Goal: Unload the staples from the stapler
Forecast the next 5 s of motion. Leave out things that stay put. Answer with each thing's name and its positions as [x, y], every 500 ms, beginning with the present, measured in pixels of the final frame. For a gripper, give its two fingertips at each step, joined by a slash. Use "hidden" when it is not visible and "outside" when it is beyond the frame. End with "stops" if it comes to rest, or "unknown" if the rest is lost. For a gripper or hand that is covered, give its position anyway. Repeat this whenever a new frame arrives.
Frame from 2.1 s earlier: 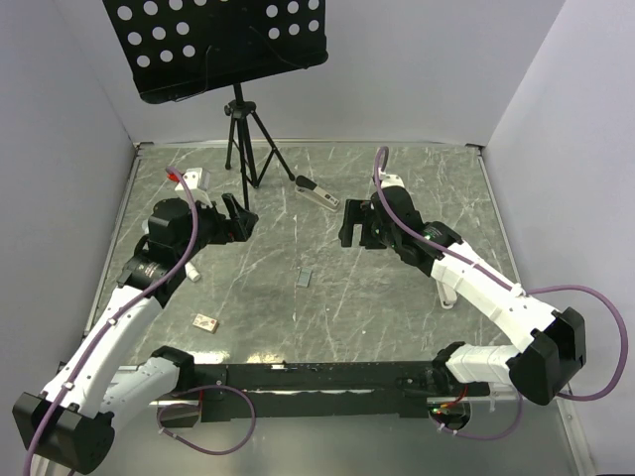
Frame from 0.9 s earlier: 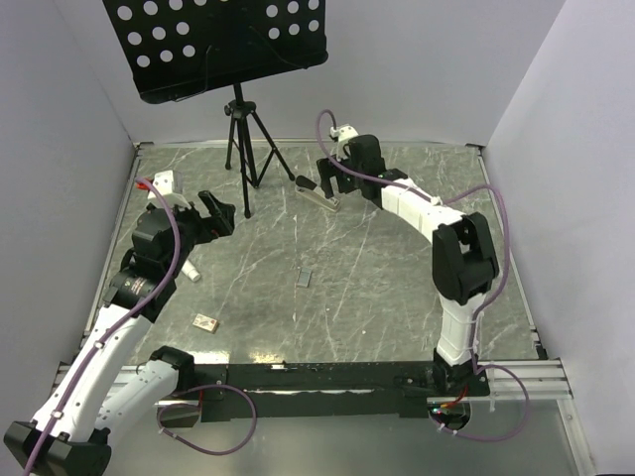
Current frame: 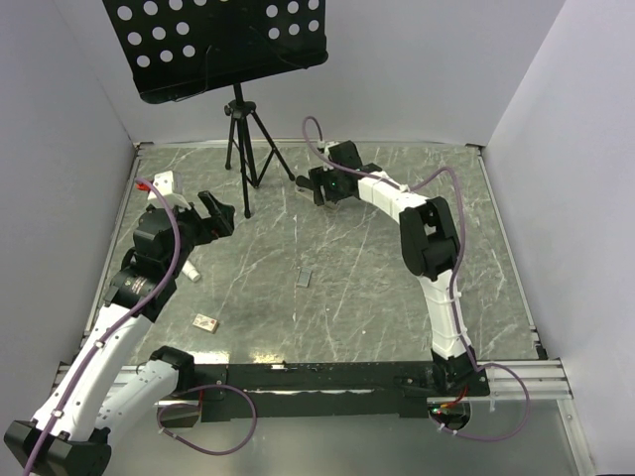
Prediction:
beige and black stapler: [317, 193] [317, 193] [317, 193] [317, 193] [324, 212] [333, 235] [333, 235] [333, 235] [328, 235] [308, 238] [290, 243]
robot's left gripper: [198, 214]/[231, 207] [197, 215]/[231, 208] [197, 215]/[231, 208] [196, 214]/[230, 208] [192, 214]/[227, 208] [191, 215]/[225, 208] [200, 216]/[233, 209] [217, 222]/[246, 214] [237, 218]/[259, 210] [257, 211]/[271, 205] [263, 219]/[271, 216]
robot's right gripper: [315, 201]/[335, 195] [319, 200]/[332, 195] [317, 200]/[329, 196] [317, 199]/[323, 197] [328, 221]/[334, 218] [334, 243]/[345, 239] [330, 230]/[336, 228] [328, 232]/[337, 229] [330, 236]/[338, 233] [301, 234]/[308, 229] [284, 244]/[290, 238]

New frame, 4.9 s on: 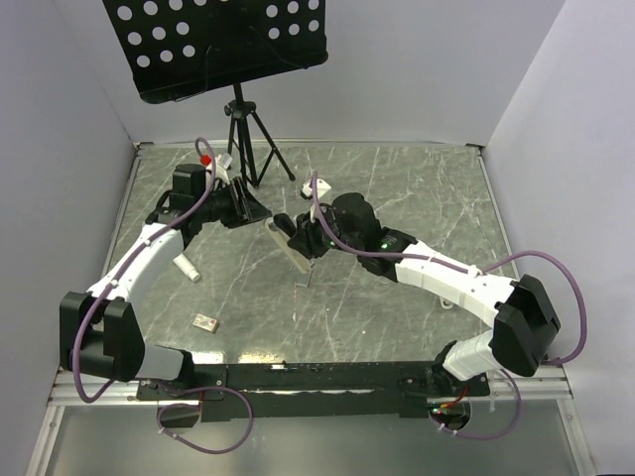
robot's left gripper: [262, 217]/[271, 214] [263, 221]/[273, 217] [266, 219]/[274, 216] [264, 224]/[273, 219] [264, 226]/[273, 219] [266, 231]/[272, 225] [272, 230]/[276, 226] [276, 228]/[276, 228] [274, 231]/[274, 231] [275, 233]/[275, 233] [267, 236]/[267, 236]
robot's right gripper: [288, 242]/[294, 237] [283, 243]/[290, 237] [285, 240]/[292, 235] [285, 239]/[292, 234] [287, 240]/[294, 235] [290, 239]/[297, 233] [288, 238]/[295, 233] [286, 241]/[293, 236] [269, 219]/[286, 208] [275, 226]/[282, 221] [290, 230]/[297, 226]

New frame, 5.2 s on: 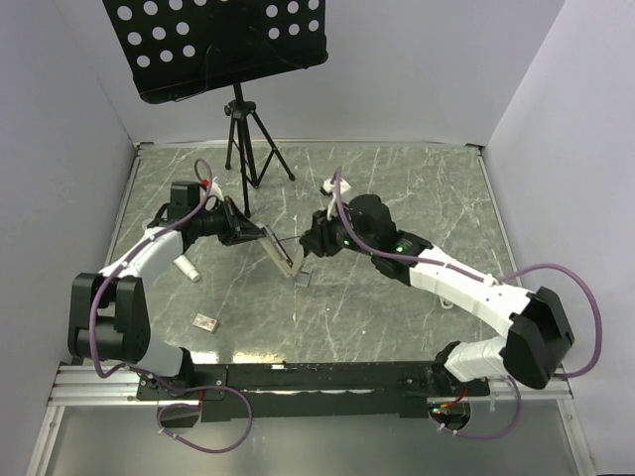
beige and black stapler: [289, 254] [291, 257] [295, 254] [299, 260] [304, 266] [306, 268] [318, 264] [352, 254] [379, 257] [370, 277] [370, 269]
robot's left gripper: [262, 233]/[262, 233] [255, 220]/[255, 220] [258, 215]/[258, 215] [267, 222]/[268, 222] [275, 225]/[275, 225] [275, 226]/[275, 226] [273, 221]/[276, 218] [249, 220]/[262, 216] [239, 224]/[255, 219] [232, 223]/[249, 218] [231, 224]/[248, 218]
robot's right gripper: [302, 240]/[310, 235] [325, 277]/[332, 272] [332, 291]/[351, 280] [312, 278]/[324, 264] [301, 276]/[304, 267] [298, 273]/[298, 268] [309, 267]/[311, 263] [338, 244]/[348, 242] [383, 254]/[396, 249] [378, 269]/[387, 260] [376, 260]/[387, 254]

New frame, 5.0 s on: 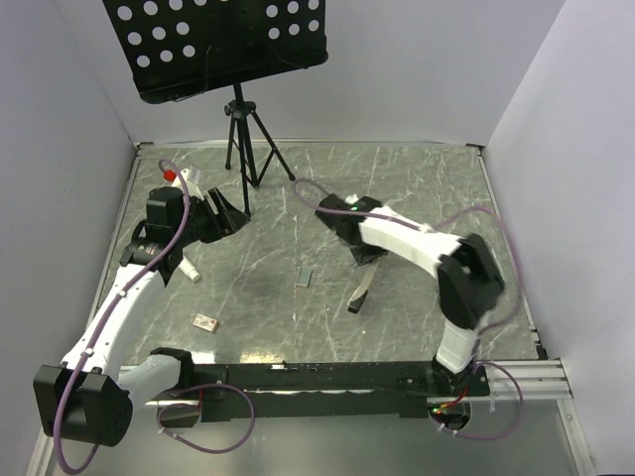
beige and black stapler: [370, 269] [315, 259] [293, 266] [284, 279] [285, 274] [284, 272] [288, 268] [316, 250] [364, 222] [395, 214] [395, 210]
robot's left gripper: [231, 224]/[249, 218] [256, 223]/[270, 222] [269, 228]/[278, 231] [275, 228]/[277, 228] [262, 224]/[267, 220] [262, 224]/[266, 219] [260, 229]/[270, 221] [243, 219]/[265, 212] [227, 221]/[253, 215] [226, 224]/[253, 218] [229, 228]/[255, 221]
robot's right gripper: [374, 259]/[385, 253] [304, 261]/[312, 256] [281, 273]/[285, 269] [273, 282]/[277, 278] [277, 258]/[289, 247] [270, 267]/[283, 255] [278, 263]/[282, 260] [312, 242]/[318, 239] [362, 214]/[368, 213] [392, 205]/[397, 205] [391, 201]/[397, 201]

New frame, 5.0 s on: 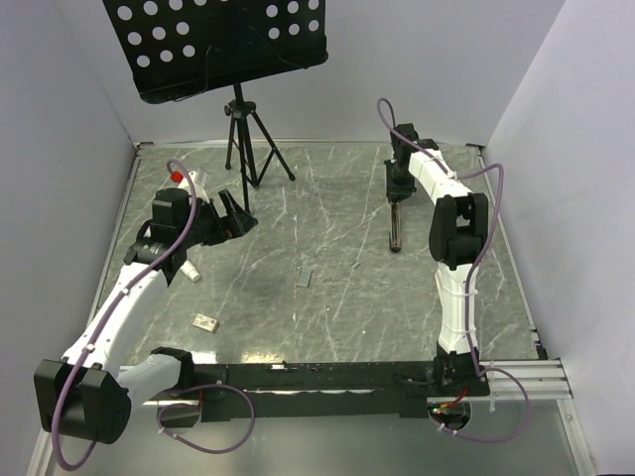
small white stapler: [446, 288] [446, 288] [446, 288] [446, 288] [446, 288] [445, 287] [443, 287] [437, 284] [393, 251] [329, 239] [308, 234]
robot's left gripper: [230, 228]/[256, 221] [229, 229]/[255, 221] [227, 227]/[253, 219] [226, 224]/[252, 217] [236, 228]/[259, 222] [241, 230]/[265, 224] [240, 229]/[264, 223] [241, 229]/[265, 224] [245, 230]/[268, 226] [266, 240]/[282, 237] [282, 235]/[295, 234]
robot's right gripper: [391, 201]/[397, 201] [394, 201]/[399, 201] [391, 205]/[405, 206] [404, 205]/[426, 206] [420, 266]/[446, 265] [429, 273]/[454, 274] [432, 282]/[448, 282] [431, 280]/[441, 281] [387, 239]/[397, 240] [311, 230]/[318, 230] [295, 222]/[301, 223]

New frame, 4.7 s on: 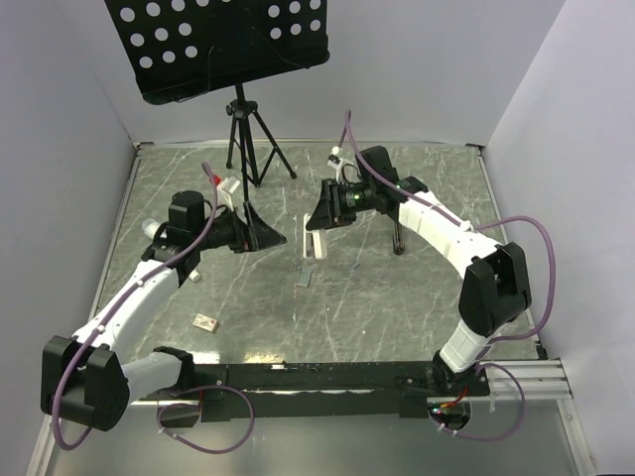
small white stapler: [315, 236] [306, 233] [297, 231] [293, 231] [293, 237] [281, 234] [277, 231] [278, 229] [281, 227] [289, 228] [294, 241]
robot's left gripper: [270, 240]/[285, 239] [282, 231]/[295, 230] [278, 229]/[289, 229] [277, 232]/[288, 233] [288, 240]/[288, 240] [276, 239]/[276, 239] [274, 235]/[274, 235] [273, 233]/[273, 233] [270, 237]/[270, 237] [278, 239]/[278, 239] [282, 251]/[282, 251]
robot's right gripper: [307, 227]/[313, 227] [291, 223]/[298, 224] [288, 222]/[295, 223] [284, 221]/[292, 222] [284, 227]/[292, 228] [285, 236]/[303, 236] [274, 250]/[288, 248] [277, 250]/[286, 249] [296, 225]/[305, 224] [308, 214]/[315, 213] [301, 208]/[310, 207]

